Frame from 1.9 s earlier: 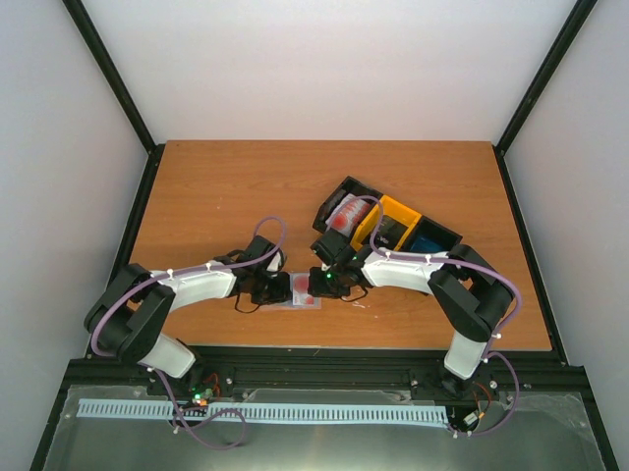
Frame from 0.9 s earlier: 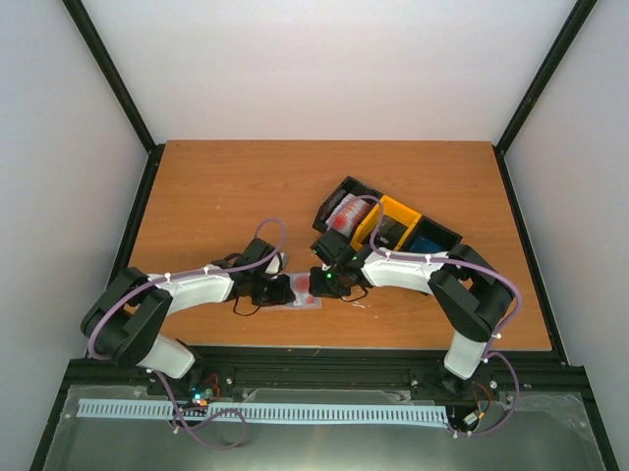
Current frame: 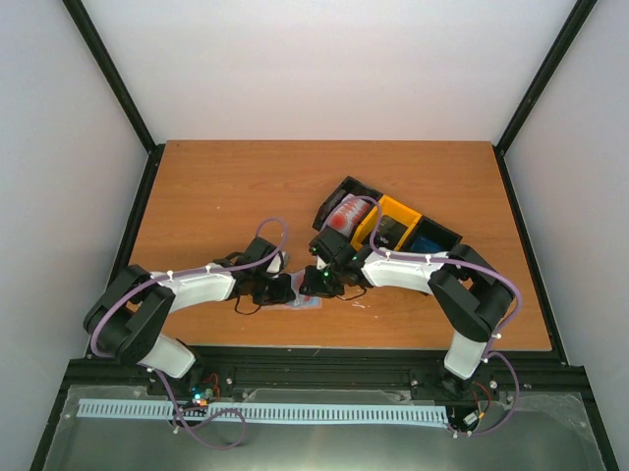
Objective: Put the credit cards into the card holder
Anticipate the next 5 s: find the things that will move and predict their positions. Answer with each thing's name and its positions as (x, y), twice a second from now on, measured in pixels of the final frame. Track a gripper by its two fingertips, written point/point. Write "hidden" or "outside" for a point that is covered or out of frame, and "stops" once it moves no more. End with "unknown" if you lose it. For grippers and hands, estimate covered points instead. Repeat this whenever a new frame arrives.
red and white card: (302, 286) (291, 284) (277, 288) stops
robot's left gripper: (293, 297)/(294, 297) (282, 292)/(284, 292) (268, 285)/(271, 285) (259, 278)/(265, 277) (275, 280)/(287, 277) (278, 275)/(299, 270) (297, 258)/(316, 254) (324, 254)/(337, 250) (333, 250)/(344, 242) (339, 245)/(347, 240) (343, 244)/(349, 240)
robot's right gripper: (300, 291)/(307, 292) (288, 288)/(297, 289) (282, 288)/(291, 290) (286, 287)/(293, 287) (311, 276)/(322, 277) (366, 233)/(382, 234) (370, 232)/(384, 229) (370, 244)/(382, 238) (369, 248)/(382, 240) (365, 250)/(378, 241) (365, 249)/(377, 242)

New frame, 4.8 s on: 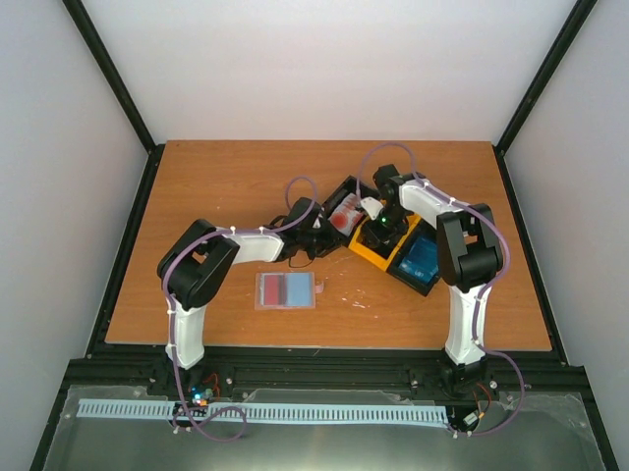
black card: hidden hidden hidden hidden (381, 238) (377, 228) (369, 210) (344, 241) (315, 272) (299, 279) (293, 282)
blue card: (424, 257) (417, 271) (416, 274) (416, 274) (416, 274) (416, 274) (415, 274) (414, 275) hidden hidden hidden
robot's left gripper: (341, 244)/(347, 240) (343, 244)/(349, 240) (344, 243)/(349, 239) (344, 243)/(350, 239) (344, 243)/(350, 239) (338, 243)/(348, 237) (310, 238)/(331, 230) (269, 267)/(286, 261) (255, 282)/(271, 274) (252, 294)/(264, 289) (255, 295)/(264, 291)
robot's right gripper: (365, 249)/(377, 242) (364, 250)/(376, 245) (357, 251)/(366, 247) (359, 255)/(368, 252) (365, 254)/(367, 253) (373, 240)/(373, 240) (372, 201)/(372, 201) (342, 245)/(342, 245) (317, 272)/(317, 273) (301, 277)/(301, 277) (295, 280)/(295, 280)

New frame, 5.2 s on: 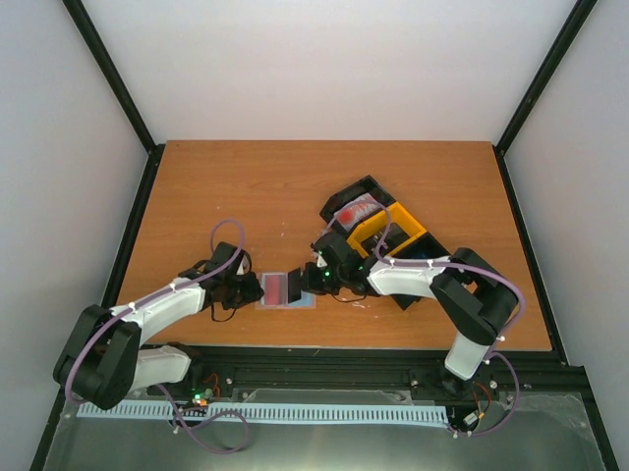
black card: (294, 285) (293, 286) (290, 286) (287, 286) (281, 287) (273, 287) (271, 289) stops
robot's right gripper: (297, 285)/(297, 285) (294, 284)/(295, 284) (293, 285)/(293, 285) (291, 287)/(291, 287) (283, 288)/(284, 288) (276, 288)/(276, 288) (270, 289)/(270, 289) (272, 291)/(276, 293) (276, 291)/(284, 294) stops

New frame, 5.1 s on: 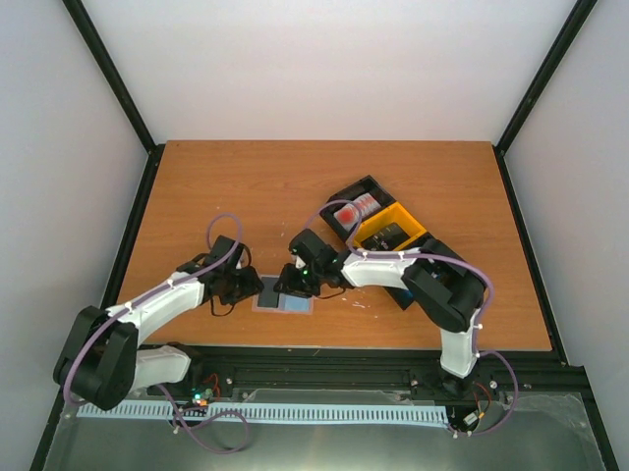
blue card: hidden (413, 276) (413, 276) (413, 276) (411, 276) (409, 277) (404, 277) (401, 277) stops
robot's left gripper: (248, 291)/(263, 285) (245, 263)/(274, 252) (267, 257)/(292, 253) (283, 255)/(305, 250) (302, 255)/(324, 253) (304, 258)/(326, 256) stops
robot's right gripper: (275, 290)/(284, 292) (323, 250)/(339, 253) (395, 258)/(418, 264) (399, 273)/(418, 273) (395, 280)/(414, 280) (389, 279)/(407, 278) (390, 278)/(399, 278) (387, 274)/(394, 275) (377, 277)/(387, 278) (373, 282)/(384, 283) (379, 281)/(380, 281)

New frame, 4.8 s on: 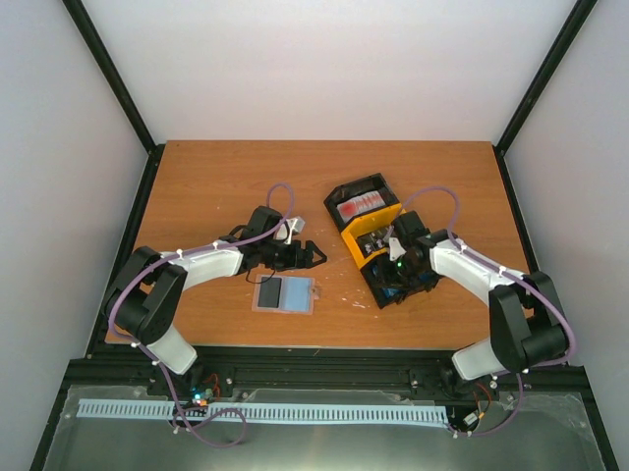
blue card: (400, 278) (389, 276) (367, 253) (322, 252) (310, 253) (303, 256) (280, 268) (275, 286) (278, 290) stops
robot's left gripper: (304, 261)/(326, 259) (303, 261)/(326, 258) (303, 247)/(325, 246) (302, 262)/(311, 253) (303, 261)/(304, 256) (303, 258)/(303, 257) (274, 275)/(274, 275) (271, 292)/(272, 292) (277, 290)/(278, 290) stops
robot's right gripper: (376, 284)/(383, 285) (386, 272)/(386, 272) (367, 254)/(368, 254) (325, 254)/(326, 254) (312, 255)/(312, 255) (310, 258)/(314, 263) (297, 288)/(307, 290) (295, 305)/(303, 304) (303, 303)/(309, 302) (306, 300)/(314, 299) (311, 301)/(322, 299)

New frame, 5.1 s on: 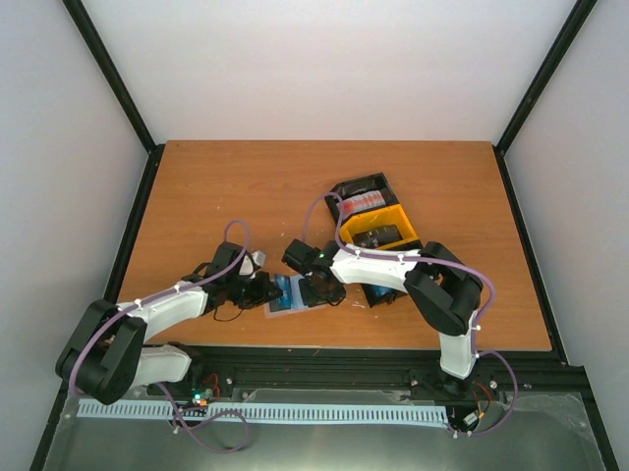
clear card holder: (294, 293) (294, 293) (292, 293) (290, 293) (291, 297) (293, 299) (296, 300) (301, 303) stops
blue card: (282, 290) (283, 289) (288, 291) (292, 291) (294, 296) (298, 298) (303, 300) (309, 303) stops
robot's left gripper: (281, 292)/(281, 292) (281, 289)/(282, 289) (285, 292)/(286, 292) (289, 296)/(290, 295) (294, 300)/(294, 300) (297, 297)/(297, 297) (301, 302)/(301, 301) (307, 306)/(309, 305) (298, 305)/(309, 301) (299, 306)/(306, 303) (304, 307)/(310, 305)
robot's right gripper: (313, 301)/(324, 299) (314, 302)/(323, 300) (316, 304)/(323, 303) (314, 311)/(321, 310) (319, 308)/(327, 307) (324, 306)/(332, 306) (322, 299)/(330, 299) (322, 295)/(330, 296) (328, 303)/(338, 304) (328, 314)/(338, 314) (326, 315)/(334, 315)

